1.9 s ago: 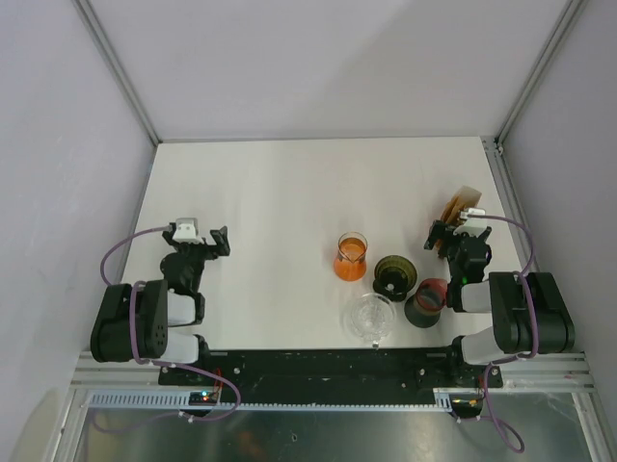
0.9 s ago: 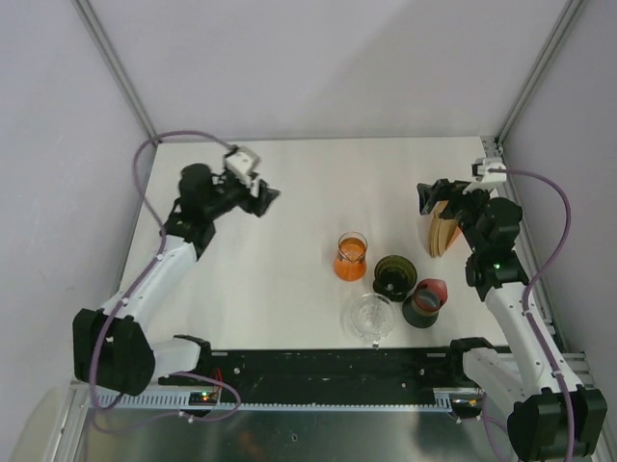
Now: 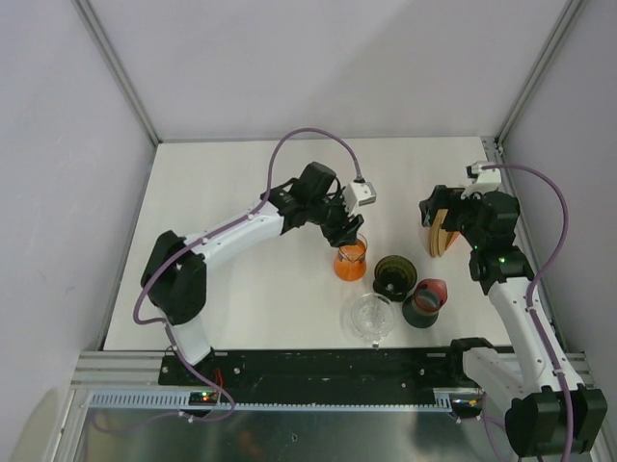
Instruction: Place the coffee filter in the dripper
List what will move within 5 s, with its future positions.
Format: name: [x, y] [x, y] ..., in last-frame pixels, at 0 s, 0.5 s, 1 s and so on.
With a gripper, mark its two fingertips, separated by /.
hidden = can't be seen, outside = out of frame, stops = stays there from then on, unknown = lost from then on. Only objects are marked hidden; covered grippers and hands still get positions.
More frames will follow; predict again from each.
orange glass carafe: [351, 257] [346, 255] [288, 214] [268, 201] [269, 206] [270, 215] stops
robot's left gripper: [350, 227]/[356, 242] [350, 237]/[350, 237] [282, 194]/[282, 194] [252, 185]/[252, 185] [253, 190]/[253, 190] [258, 198]/[260, 198] [252, 191]/[267, 194] [296, 188]/[314, 203] [342, 253]/[353, 275] [353, 262]/[366, 285] [356, 279]/[367, 299]
robot's right gripper: [422, 202]/[455, 202] [423, 202]/[456, 203] [422, 202]/[454, 203] [413, 205]/[444, 205] [393, 216]/[423, 208] [391, 216]/[421, 207] [391, 217]/[422, 207] [394, 217]/[426, 208] [400, 218]/[434, 211] stops

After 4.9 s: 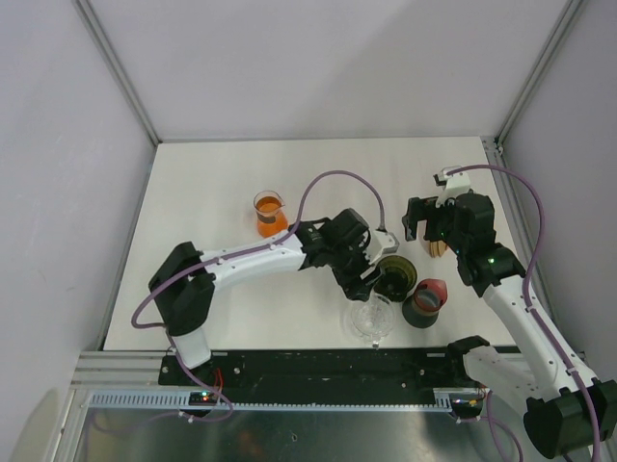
clear glass dripper: [371, 318] [362, 313] [342, 292] [292, 212] [266, 180] [267, 186] [268, 191] stops
robot's left gripper: [357, 278]/[367, 298] [355, 296]/[359, 306] [340, 280]/[340, 280] [283, 188]/[283, 188] [253, 175]/[253, 175] [255, 182]/[255, 182] [253, 187]/[253, 187] [253, 189]/[255, 189] [247, 185]/[254, 185] [237, 182]/[254, 182] [230, 165]/[249, 171]
robot's right gripper: [404, 218]/[438, 212] [403, 218]/[438, 212] [399, 219]/[432, 212] [395, 220]/[428, 211] [395, 220]/[428, 211] [395, 220]/[427, 212] [394, 221]/[427, 213] [394, 221]/[427, 213] [394, 221]/[426, 213] [404, 216]/[437, 212] [435, 199]/[457, 203]

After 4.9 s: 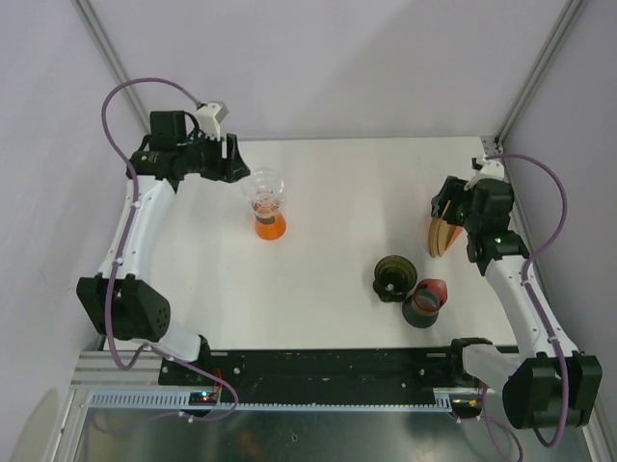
robot's left gripper: [230, 167]/[249, 171] [242, 167]/[261, 176] [245, 170]/[263, 179] [248, 171]/[265, 180] [249, 171]/[266, 181] [278, 184]/[293, 197] [282, 187]/[297, 200] stops
robot's right gripper: [433, 199]/[455, 204] [427, 204]/[458, 204] [432, 215]/[453, 214] [444, 214]/[445, 214] [450, 210]/[450, 210] [450, 211]/[450, 211] [457, 212]/[459, 213] [453, 210]/[467, 214] [445, 201]/[456, 202] [444, 197]/[449, 198] [447, 200]/[451, 200]

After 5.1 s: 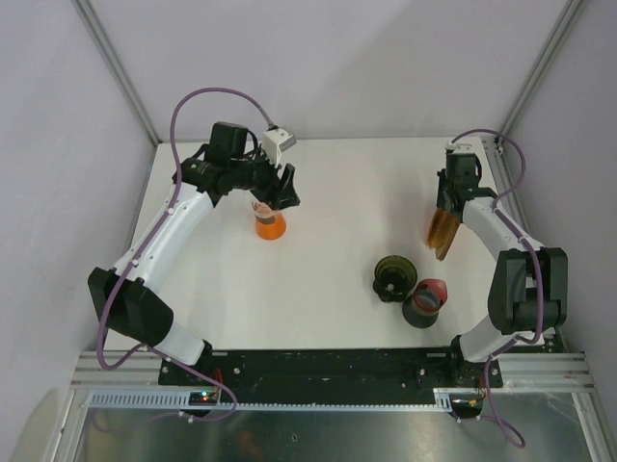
brown paper coffee filter: [443, 218] [442, 218] [440, 215] [410, 194] [372, 176] [326, 166] [322, 165] [303, 164] [286, 173] [289, 197] [291, 208]
robot's left gripper: [285, 188]/[300, 202] [285, 188]/[300, 202] [284, 188]/[299, 201] [282, 186]/[299, 202] [282, 166]/[301, 186] [304, 161]/[324, 186] [306, 165]/[318, 179] [305, 167]/[305, 167] [277, 166]/[277, 166] [280, 193]/[280, 193] [285, 203]/[285, 203]
robot's right gripper: [446, 201]/[451, 201] [446, 205]/[446, 205] [450, 197]/[450, 197] [445, 177]/[445, 177] [372, 158]/[372, 158] [334, 151]/[334, 151] [329, 149]/[329, 149] [326, 152]/[326, 152] [305, 192]/[321, 171] [293, 236]/[287, 205] [295, 220]/[287, 203]

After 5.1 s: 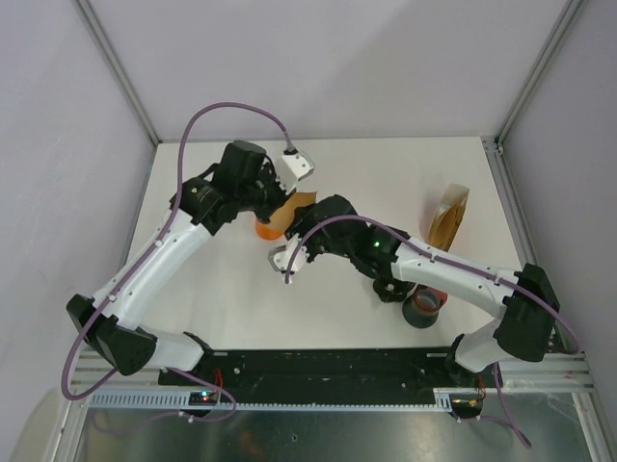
brown paper coffee filter: [291, 210] [285, 208] [270, 190] [256, 168] [257, 171] [250, 172] [245, 170] [246, 165] [261, 153] [260, 170] [258, 172]
robot's left gripper: [284, 203]/[284, 203] [273, 191]/[273, 191] [261, 177]/[261, 177] [244, 159]/[244, 159] [253, 181]/[253, 181] [245, 178]/[245, 178] [241, 178]/[241, 178] [236, 179]/[241, 177] [208, 169]/[240, 164] [207, 167]/[238, 163] [216, 166]/[243, 163]
robot's right gripper: [300, 218]/[296, 209] [297, 217]/[297, 217] [290, 220]/[287, 210] [296, 207]/[307, 170] [305, 183]/[330, 157] [260, 158]/[286, 149] [254, 167]/[272, 161] [265, 154]/[265, 154] [272, 147]/[272, 147] [266, 166]/[266, 166] [267, 172]/[267, 172]

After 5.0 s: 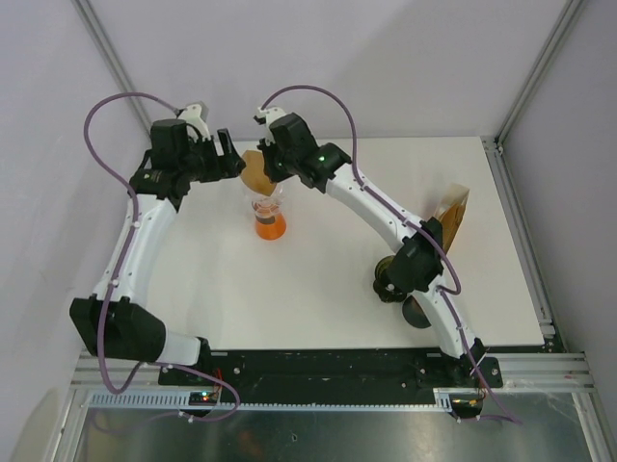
robot's left gripper: [217, 167]/[243, 163] [228, 172]/[243, 170] [227, 174]/[247, 172] [226, 159]/[248, 161] [270, 165]/[270, 165] [272, 175]/[272, 175] [274, 189]/[274, 189] stops
robot's right gripper: [267, 172]/[267, 172] [267, 172]/[268, 172] [262, 179]/[278, 170] [255, 166]/[282, 152] [317, 155]/[348, 147] [339, 164]/[371, 158] [341, 168]/[372, 162] [341, 169]/[372, 163] [341, 169]/[372, 163] [341, 169]/[372, 163] [313, 172]/[342, 164]

